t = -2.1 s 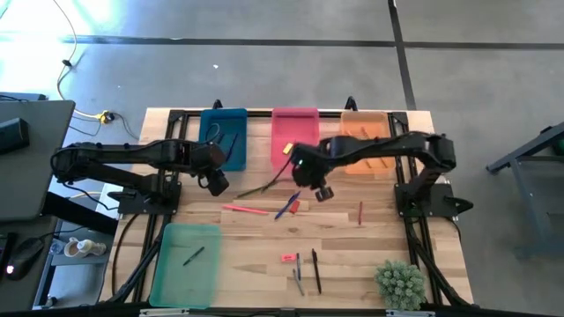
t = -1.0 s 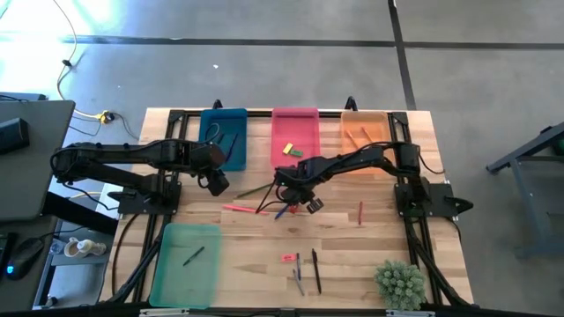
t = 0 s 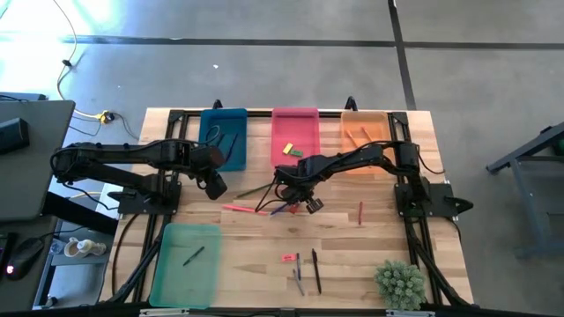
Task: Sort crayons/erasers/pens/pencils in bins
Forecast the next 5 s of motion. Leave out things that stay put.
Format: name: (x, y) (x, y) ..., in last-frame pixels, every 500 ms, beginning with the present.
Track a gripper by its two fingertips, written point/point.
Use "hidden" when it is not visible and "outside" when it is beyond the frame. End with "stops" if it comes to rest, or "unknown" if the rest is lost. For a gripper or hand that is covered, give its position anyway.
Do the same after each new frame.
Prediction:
blue pen: (285, 206) (285, 197) (278, 184) (274, 159) (271, 134) (267, 119) (263, 121) (259, 122) (256, 121) hidden hidden
robot's left gripper: (217, 174)/(222, 182) (208, 175)/(214, 185) (217, 174)/(221, 185) (244, 162)/(246, 175) (261, 135)/(264, 147) (259, 121)/(261, 134) (257, 116)/(260, 128) (258, 120)/(259, 122) (257, 117)/(257, 118) (239, 119)/(240, 120) (221, 131)/(222, 131)
robot's right gripper: (300, 196)/(299, 196) (300, 191)/(300, 190) (296, 184)/(296, 183) (295, 162)/(295, 161) (289, 139)/(289, 138) (278, 129)/(278, 128) (269, 138)/(269, 138) (269, 135)/(269, 134) (271, 133)/(273, 127) (286, 122)/(289, 112) (289, 119)/(293, 109)

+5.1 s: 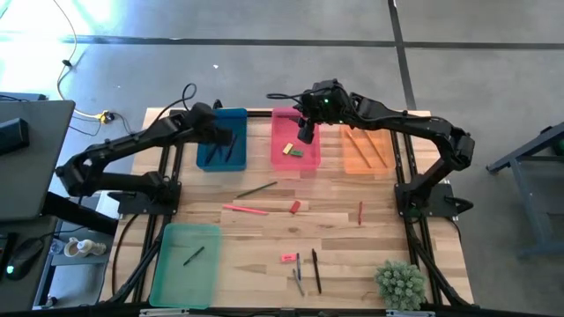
robot's left gripper: (220, 135)/(221, 135) (219, 143)/(222, 144) (218, 136)/(226, 138) (230, 130)/(235, 135) (231, 156)/(234, 162) (231, 156)/(234, 163) (231, 156)/(234, 163) (231, 156)/(234, 162) (231, 156)/(234, 162) (223, 152)/(227, 158) (219, 148)/(222, 155)
robot's right gripper: (289, 119)/(293, 109) (290, 119)/(293, 109) (290, 127)/(293, 117) (293, 147)/(293, 137) (297, 178)/(295, 168) (299, 195)/(294, 186) (299, 205)/(293, 197) (297, 211)/(291, 204) (300, 211)/(295, 206) (300, 211)/(299, 209) (298, 206)/(297, 204)

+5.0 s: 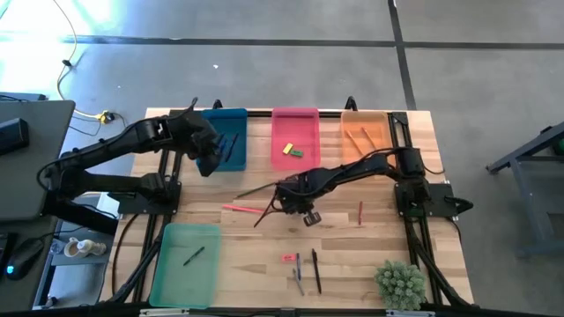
robot's left gripper: (219, 148)/(222, 155) (218, 147)/(222, 154) (218, 147)/(222, 154) (225, 142)/(228, 149) (231, 142)/(237, 150) (239, 162)/(244, 170) (242, 172)/(248, 180) (240, 168)/(246, 177) (234, 175)/(241, 184) (241, 180)/(247, 189) (242, 186)/(247, 195)
robot's right gripper: (298, 206)/(297, 204) (284, 183)/(284, 181) (287, 149)/(287, 146) (296, 140)/(296, 137) (296, 148)/(296, 146) (297, 143)/(298, 137) (302, 129)/(304, 123) (308, 110)/(310, 105) (319, 106)/(323, 100) (320, 115)/(323, 109) (317, 118)/(321, 112)

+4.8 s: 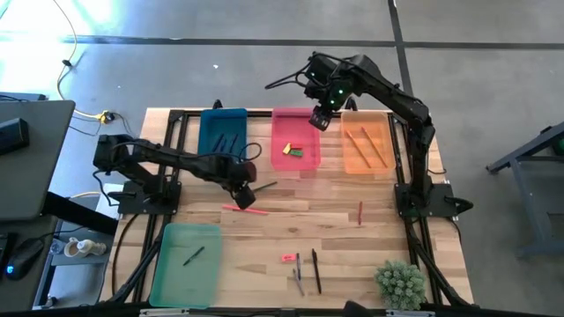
robot's left gripper: (242, 184)/(247, 193) (241, 186)/(246, 195) (242, 189)/(245, 194) (244, 193)/(244, 193) (246, 195)/(246, 195) (247, 202)/(247, 202) (248, 204)/(248, 204) (248, 203)/(248, 205) (243, 201)/(245, 206) (235, 197)/(236, 201) (237, 202)/(237, 202)
robot's right gripper: (318, 117)/(322, 111) (318, 118)/(322, 112) (324, 121)/(329, 114) (322, 129)/(327, 121) (331, 121)/(336, 112) (339, 125)/(342, 116) (353, 145)/(357, 137) (353, 152)/(357, 145) stops

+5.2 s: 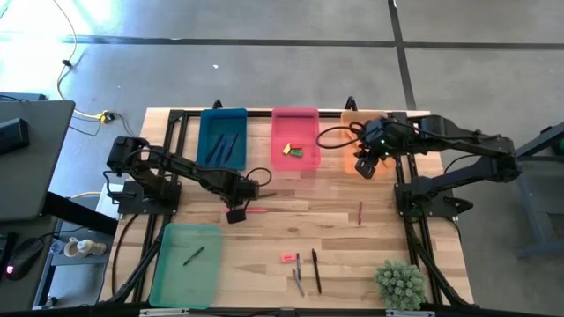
dark green pencil: (256, 198) (261, 205) (262, 207) (263, 208) (263, 208) (263, 208) (263, 207) (263, 207) (264, 207) stops
robot's left gripper: (237, 202)/(237, 203) (243, 209)/(243, 209) (245, 211)/(245, 211) (247, 211)/(247, 212) (240, 206)/(241, 212) (238, 206)/(239, 211) (239, 209)/(239, 210) (239, 212)/(239, 212) (240, 212)/(240, 212) (244, 211)/(244, 211) (247, 210)/(247, 210)
robot's right gripper: (354, 155)/(358, 148) (354, 178)/(359, 173) (330, 199)/(333, 195) (328, 202)/(331, 198) (328, 202)/(332, 198) (328, 202)/(332, 198) (328, 202)/(331, 198) (329, 201)/(332, 197) (321, 198)/(325, 195) (304, 201)/(307, 199) (294, 205)/(300, 204)

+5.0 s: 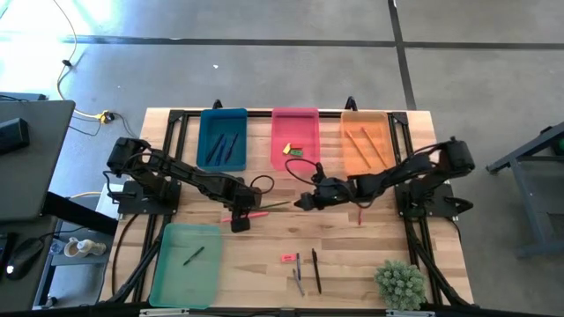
dark green pencil: (269, 206) (271, 206) (273, 205) (273, 205) (274, 204) (274, 204) (273, 204) (273, 204) (272, 204) (274, 203) (278, 196)
robot's left gripper: (247, 210)/(247, 210) (250, 210)/(250, 210) (255, 210)/(255, 210) (255, 211)/(255, 211) (256, 212)/(256, 212) (256, 211)/(256, 211) (256, 210)/(256, 210) (256, 210)/(256, 210) (256, 206)/(257, 212) (247, 193)/(249, 202) (246, 180)/(248, 188)
robot's right gripper: (294, 205)/(300, 204) (290, 202)/(297, 203) (290, 199)/(296, 200) (291, 201)/(295, 202) (291, 197)/(294, 198) (291, 199)/(294, 200) (291, 200)/(292, 201) (290, 200)/(290, 200) (289, 200)/(290, 200) (289, 199)/(290, 199) (290, 193)/(290, 193)

